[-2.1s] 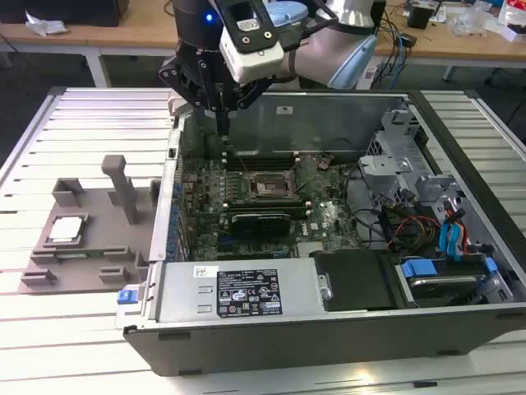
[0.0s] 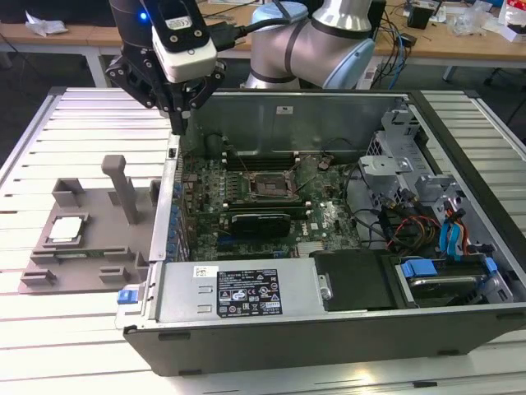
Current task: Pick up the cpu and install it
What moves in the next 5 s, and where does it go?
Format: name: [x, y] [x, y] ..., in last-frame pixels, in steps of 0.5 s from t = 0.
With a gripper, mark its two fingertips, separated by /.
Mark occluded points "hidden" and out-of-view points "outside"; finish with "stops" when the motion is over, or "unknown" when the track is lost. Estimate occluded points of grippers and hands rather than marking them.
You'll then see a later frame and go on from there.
gripper: [184, 154]/[184, 154] [175, 154]/[175, 154] [165, 155]/[165, 155] [157, 155]/[157, 155] [149, 155]/[149, 155] [141, 156]/[140, 156] [133, 156]/[133, 156] [125, 156]/[124, 156] [113, 157]/[113, 157] [106, 157]/[106, 157] [100, 157]/[100, 157]

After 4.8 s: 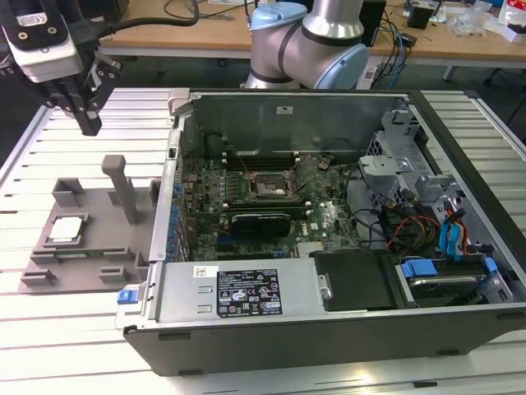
gripper: [103, 157]/[102, 157] [96, 157]/[96, 157] [86, 158]/[86, 158] [76, 158]/[76, 158] [66, 158]/[66, 158] [57, 159]/[57, 159] [48, 159]/[47, 159] [35, 160]/[34, 160] [24, 160]/[24, 160] stops

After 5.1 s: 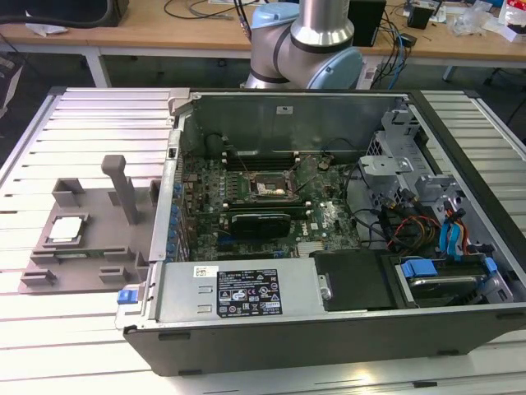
gripper: [21, 161]/[20, 161] [21, 161]/[21, 161] [36, 160]/[4, 160] [39, 159]/outside [41, 162]/[2, 162] [43, 166]/[5, 165] [45, 168]/[7, 168] [47, 171]/[10, 171] [49, 173]/[11, 173] [50, 176]/[14, 176] [53, 179]/[16, 179]

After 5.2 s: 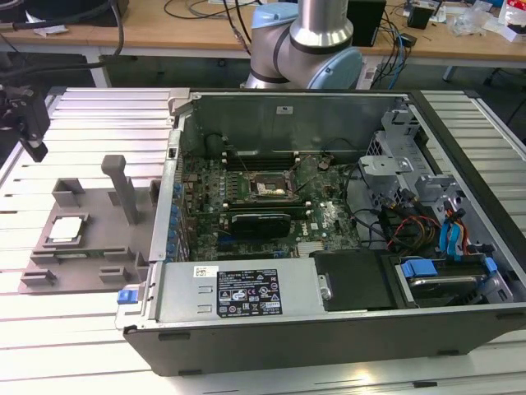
gripper: [54, 181]/[18, 181] [56, 185]/[21, 184] [59, 188]/[24, 188] [61, 192]/[27, 191] [63, 194]/[29, 194] [64, 197]/[30, 196] [66, 199]/[32, 199] [67, 201]/[34, 201] [69, 203]/[36, 203] [70, 205]/[37, 205] [72, 208]/[39, 207]

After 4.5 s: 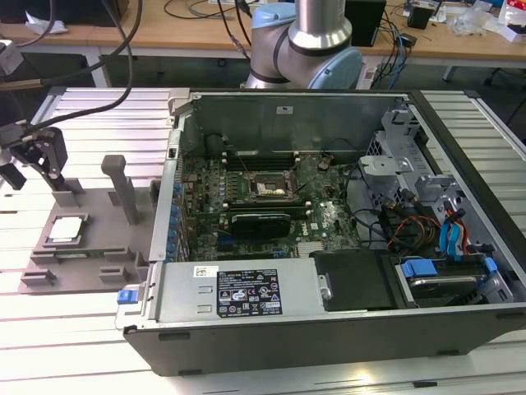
gripper: [70, 205]/[37, 205] [72, 208]/[39, 207] [73, 210]/[41, 210] [75, 212]/[43, 212] [76, 214]/[44, 214] [78, 217]/[46, 216] [77, 222]/[45, 222] [78, 224]/[46, 225] [80, 225]/[48, 226] [86, 227]/[54, 229] [94, 236]/[63, 238]

